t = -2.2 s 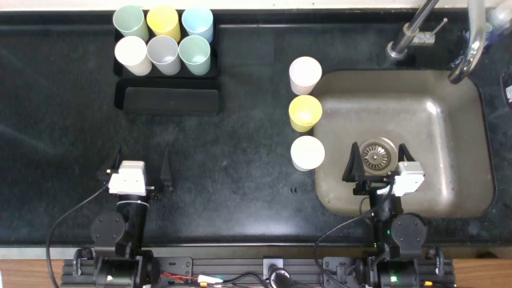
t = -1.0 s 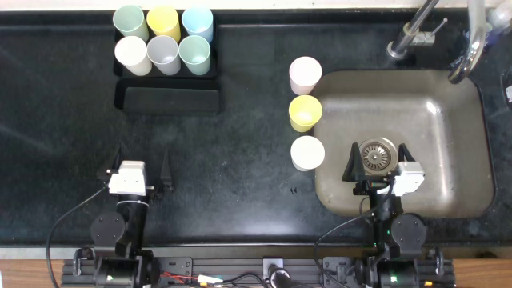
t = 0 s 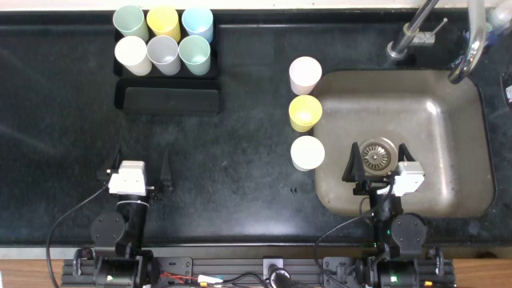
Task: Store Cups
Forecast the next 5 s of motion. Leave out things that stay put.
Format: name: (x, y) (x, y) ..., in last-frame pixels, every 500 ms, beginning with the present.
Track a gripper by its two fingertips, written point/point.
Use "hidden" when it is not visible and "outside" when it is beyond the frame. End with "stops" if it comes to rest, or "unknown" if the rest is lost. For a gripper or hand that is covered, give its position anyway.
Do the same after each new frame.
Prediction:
robot's left gripper: (121, 148)/(164, 151) (121, 148)/(164, 151) (121, 148)/(164, 151) (121, 148)/(164, 151) (121, 148)/(164, 151) (121, 148)/(164, 151) (122, 148)/(165, 151) (149, 127)/(186, 132) (196, 81)/(238, 79) (241, 73)/(281, 75) (247, 64)/(287, 65)

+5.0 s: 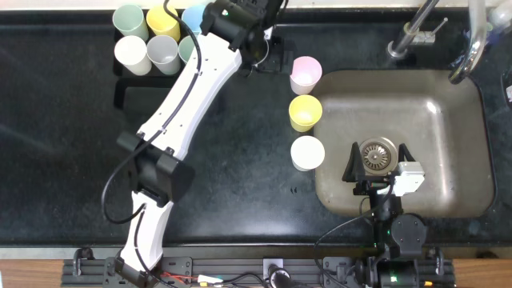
pink cup: (305, 75) (305, 75) (305, 75) (304, 76) (301, 79) (293, 80) (200, 42) (118, 80) (125, 80) (128, 80) (127, 84)
robot's left gripper: (247, 64)/(287, 65) (265, 70)/(304, 74) (267, 72)/(305, 76) (264, 77)/(301, 81) (285, 74)/(285, 74) (274, 74)/(274, 74) (157, 52)/(158, 52) (97, 91)/(97, 91) (104, 90)/(104, 90) (110, 89)/(111, 89) (106, 92)/(106, 92)

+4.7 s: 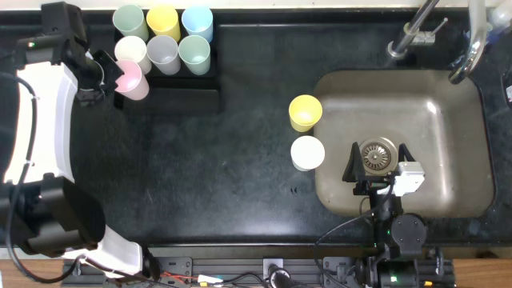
robot's left gripper: (110, 88)/(110, 88) (109, 95)/(109, 95) (112, 92)/(112, 91) (113, 94)/(113, 94) (101, 109)/(127, 81) (147, 82)/(186, 64) (266, 122)/(306, 129) (264, 122)/(303, 125) (261, 115)/(299, 115) (263, 113)/(301, 113) (283, 111)/(284, 111)

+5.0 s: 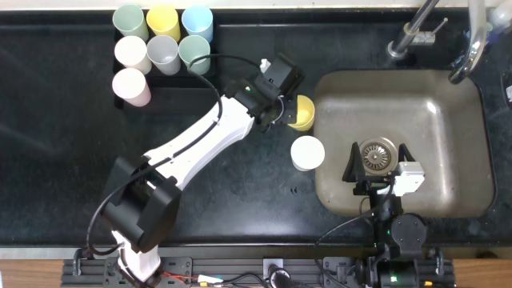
yellow cup: (299, 113) (214, 89) (162, 78) (162, 85) (162, 86) stops
robot's left gripper: (283, 111)/(284, 111) (215, 81)/(216, 81) (138, 87)/(139, 87) (147, 88)/(148, 87) (145, 93)/(146, 93) (148, 94)/(149, 94) (133, 106)/(164, 84) (70, 102)/(108, 68) (34, 220)/(70, 189) (89, 139)/(139, 137) (122, 150)/(165, 151)

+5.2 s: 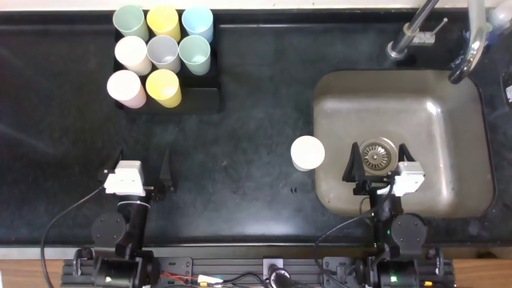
robot's right gripper: (357, 144)/(400, 144) (357, 144)/(400, 144) (357, 144)/(400, 144) (357, 144)/(400, 144) (356, 144)/(398, 144) (375, 83)/(432, 83) (323, 122)/(370, 112) (315, 141)/(355, 126) (316, 150)/(352, 132) (313, 152)/(347, 134) (312, 151)/(343, 134)

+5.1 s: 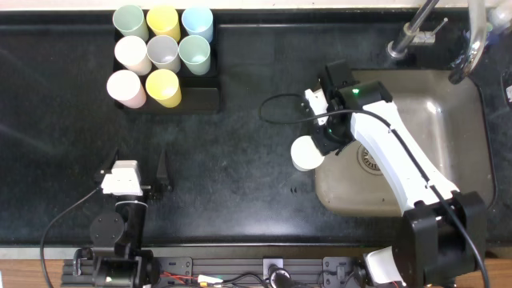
white cup: (307, 154) (293, 121) (268, 89) (210, 82) (204, 90) (205, 91) (204, 88) (205, 89) stops
robot's right gripper: (319, 146)/(336, 137) (321, 138)/(321, 138) (283, 80)/(283, 80) (225, 65)/(225, 65) (218, 80)/(218, 80) (220, 80)/(220, 80) (218, 77)/(218, 77) (219, 81)/(219, 81) stops

